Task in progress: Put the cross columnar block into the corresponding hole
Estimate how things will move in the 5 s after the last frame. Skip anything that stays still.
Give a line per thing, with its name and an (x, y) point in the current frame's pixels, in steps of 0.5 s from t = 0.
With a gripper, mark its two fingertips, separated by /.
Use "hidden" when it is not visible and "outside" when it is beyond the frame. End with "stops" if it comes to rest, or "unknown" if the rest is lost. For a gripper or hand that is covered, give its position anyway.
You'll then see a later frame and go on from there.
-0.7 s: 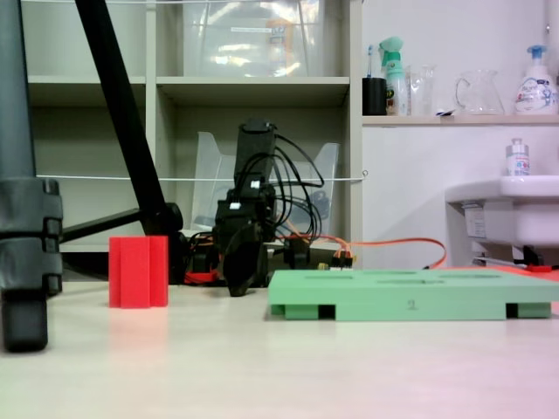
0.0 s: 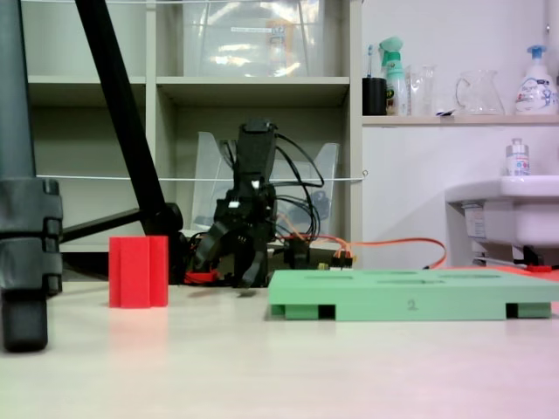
red cross-shaped block: (138, 271) (138, 271) (138, 271) (138, 271) (137, 271) (135, 270) (137, 268) (162, 251) (275, 206) (379, 213) (403, 231)
gripper: (205, 270)/(237, 283) (194, 196)/(226, 200) (135, 179)/(191, 185) (113, 235)/(174, 238) (101, 253)/(161, 255) (99, 265)/(159, 267) (105, 265)/(158, 268) (133, 245)/(182, 247) (245, 176)/(297, 170) (357, 201)/(408, 188) (367, 226)/(419, 212)

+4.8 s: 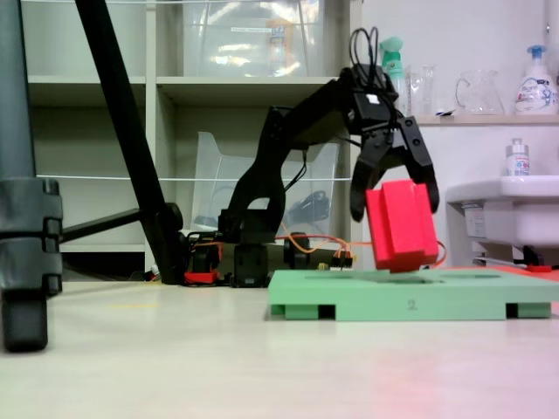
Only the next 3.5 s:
red cross-shaped block: (402, 226) (406, 240) (410, 253) (413, 265) (413, 271) stops
gripper: (367, 218)/(419, 205) (372, 236)/(423, 224) (379, 252)/(432, 239) (384, 264)/(440, 251) (324, 112)/(380, 113) (177, 127)/(217, 157) (225, 252)/(236, 281) (234, 275)/(242, 300)

